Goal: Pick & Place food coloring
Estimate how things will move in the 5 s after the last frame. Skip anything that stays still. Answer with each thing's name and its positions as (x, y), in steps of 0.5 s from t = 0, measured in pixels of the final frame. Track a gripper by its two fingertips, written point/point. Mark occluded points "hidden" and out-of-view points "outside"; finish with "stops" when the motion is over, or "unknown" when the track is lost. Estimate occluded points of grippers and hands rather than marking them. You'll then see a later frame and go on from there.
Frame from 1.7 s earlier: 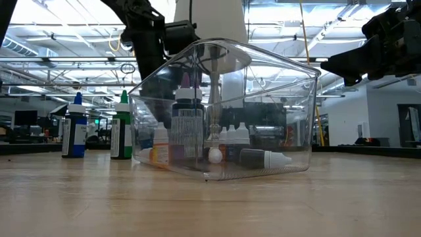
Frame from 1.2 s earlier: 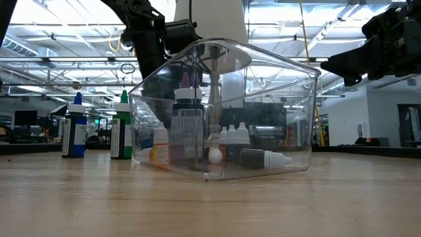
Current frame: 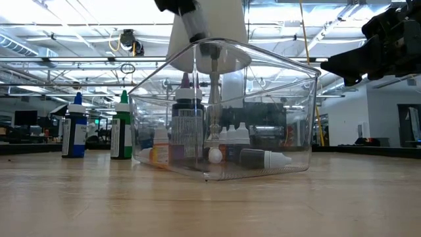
black-capped food coloring bottle: (193, 20) (199, 61) (204, 102) (204, 126) (200, 127) (201, 127) (201, 127) (199, 128) (193, 129) (199, 127) (199, 127)
clear plastic bin: (224, 114) (224, 114) (224, 114) (221, 115) (217, 117) stops
robot's left gripper: (197, 21)/(196, 15) (206, 86)/(206, 86) (207, 112)/(207, 113) (205, 112)/(205, 114) (199, 113)/(198, 113) (200, 111)/(200, 111) (202, 95)/(202, 96) (196, 111)/(196, 113) (194, 120)/(194, 123) (201, 102)/(205, 105) (136, 85)/(133, 89)

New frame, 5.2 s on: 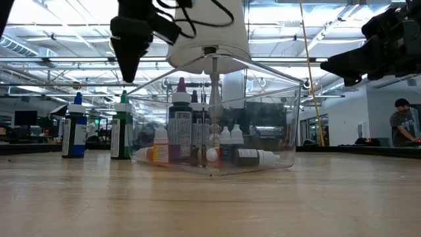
blue food coloring bottle: (75, 129) (75, 129) (75, 129) (75, 129) (75, 129) (76, 118) (143, 22) (165, 45) (186, 69) (206, 96) (203, 108)
robot's left gripper: (129, 82)/(126, 86) (83, 93)/(93, 96) (69, 123)/(81, 128) (71, 124)/(82, 129) (73, 125)/(80, 128) (72, 116)/(77, 118) (139, 28)/(142, 20) (199, 1)/outside (209, 49)/(208, 44) (204, 97)/(201, 95) (196, 114)/(192, 113)

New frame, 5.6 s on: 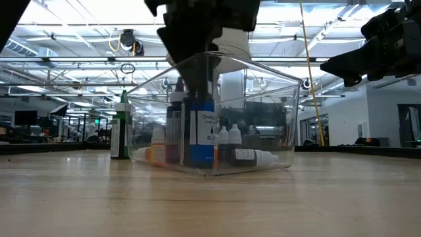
green food coloring bottle: (122, 129) (122, 129) (122, 129) (122, 129) (122, 129) (121, 129) (135, 95) (158, 38) (191, 42) (228, 62) (264, 82)
robot's left gripper: (204, 106)/(198, 103) (190, 33)/(190, 29) (128, 53)/(132, 49) (116, 102)/(112, 105) (125, 118)/(119, 123) (129, 119)/(124, 123) (120, 117)/(118, 120) (141, 50)/(143, 49) outside (251, 51)/(248, 48) (270, 73)/(267, 71)

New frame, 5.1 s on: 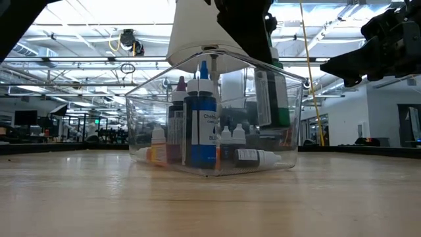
blue food coloring bottle: (201, 122) (204, 121) (209, 121) stops
green food coloring bottle: (271, 86) (280, 111) (286, 122) stops
clear plastic bin: (216, 117) (222, 116) (226, 115) stops
robot's left gripper: (270, 74)/(267, 72) (279, 103)/(276, 101) (280, 105)/(279, 102) (267, 27)/(267, 5) outside outside (136, 27)/(134, 11) (111, 44)/(107, 28) (111, 63)/(106, 48) (112, 72)/(108, 59) (112, 72)/(108, 59)

